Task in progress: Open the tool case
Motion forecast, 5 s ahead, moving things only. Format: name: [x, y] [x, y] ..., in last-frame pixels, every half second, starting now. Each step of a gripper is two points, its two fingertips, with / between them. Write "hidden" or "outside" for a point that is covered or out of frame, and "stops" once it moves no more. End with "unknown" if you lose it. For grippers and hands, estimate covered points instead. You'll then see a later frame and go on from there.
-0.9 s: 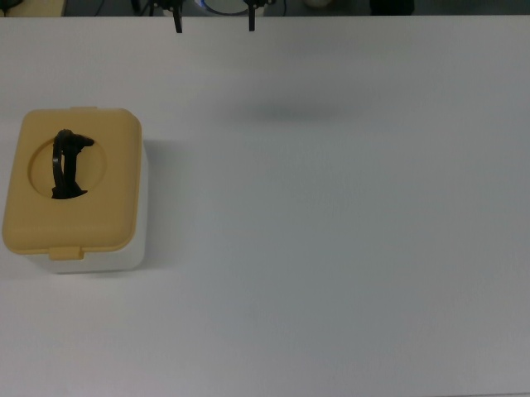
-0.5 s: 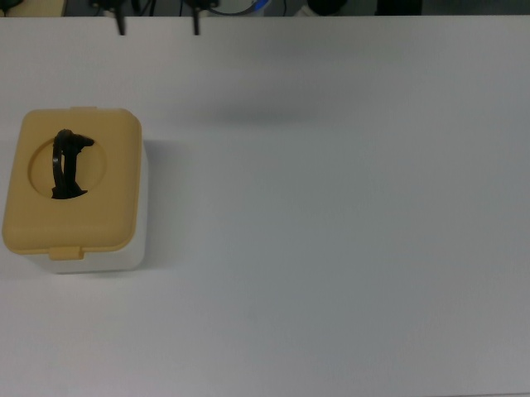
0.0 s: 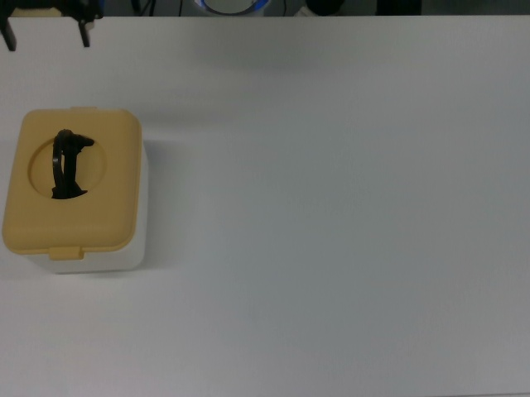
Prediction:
yellow lid with black handle: [73, 180] [73, 180] [73, 180] [73, 180] [73, 180] [71, 180] [131, 176] [207, 180] [263, 196] [271, 208] [269, 213]
gripper: [16, 44]/[85, 42] [26, 125]/[89, 120] [34, 138]/[95, 134] [38, 157]/[88, 154] [58, 160]/[73, 159] [61, 160]/[68, 159] [75, 140]/[82, 140] [213, 155]/[220, 154] [262, 182]/[268, 181] [267, 195]/[273, 194] [255, 196]/[280, 193]

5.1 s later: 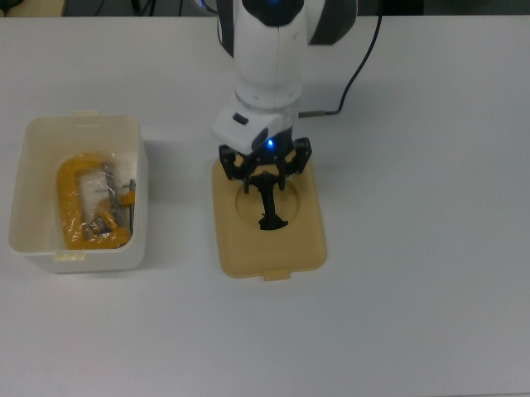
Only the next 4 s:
gripper: [250, 192]/[279, 190] [190, 101]/[250, 100] [135, 47]/[198, 51] [108, 33]/[173, 38] [116, 36]/[181, 39] [123, 40]/[188, 43] stops

